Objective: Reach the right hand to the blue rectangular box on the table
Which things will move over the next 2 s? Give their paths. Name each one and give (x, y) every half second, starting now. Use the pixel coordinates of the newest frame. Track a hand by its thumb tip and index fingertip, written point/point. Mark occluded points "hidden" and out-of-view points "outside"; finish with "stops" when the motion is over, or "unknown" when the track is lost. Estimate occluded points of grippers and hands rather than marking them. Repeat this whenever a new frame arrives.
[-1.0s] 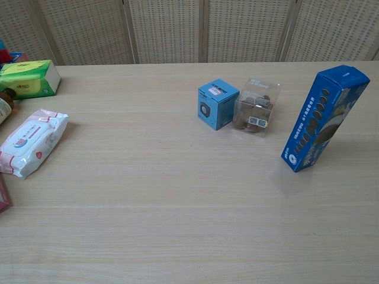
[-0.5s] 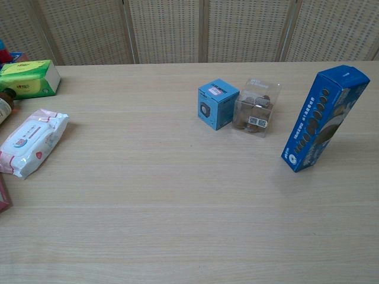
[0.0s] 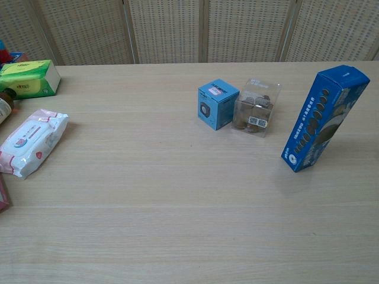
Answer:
right robot hand: outside outside (375, 122)/(355, 77) (363, 111)/(337, 67) (347, 103)/(325, 68)

